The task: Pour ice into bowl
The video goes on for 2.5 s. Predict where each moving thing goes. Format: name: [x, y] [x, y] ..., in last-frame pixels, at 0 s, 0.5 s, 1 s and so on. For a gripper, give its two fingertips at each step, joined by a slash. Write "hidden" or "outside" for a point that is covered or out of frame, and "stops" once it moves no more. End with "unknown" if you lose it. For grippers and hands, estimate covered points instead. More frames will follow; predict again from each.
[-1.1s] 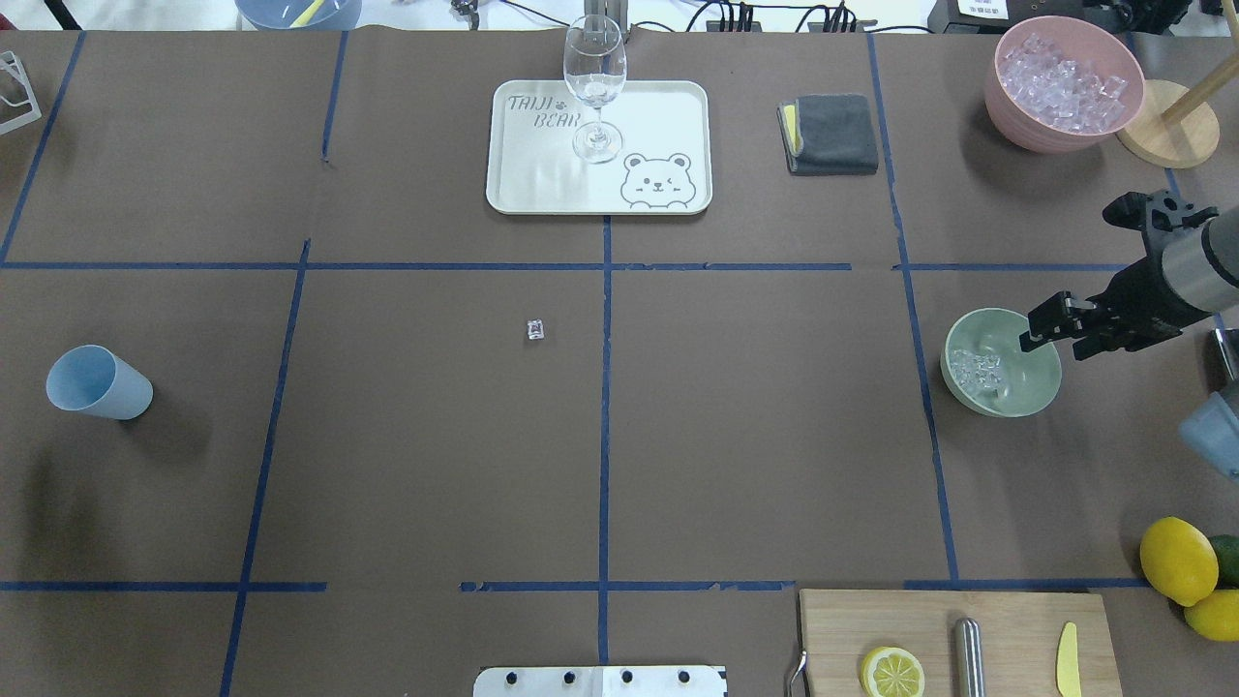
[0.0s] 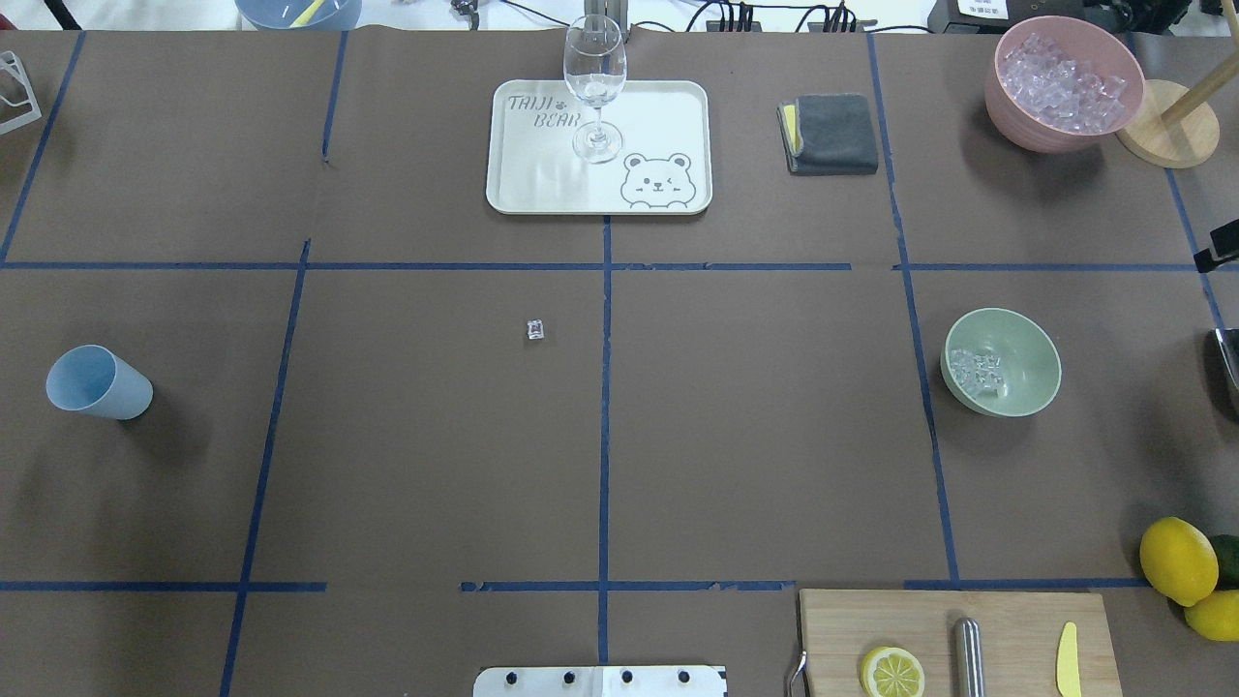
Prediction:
robot's right gripper: [1202, 265]/outside outside outside stops

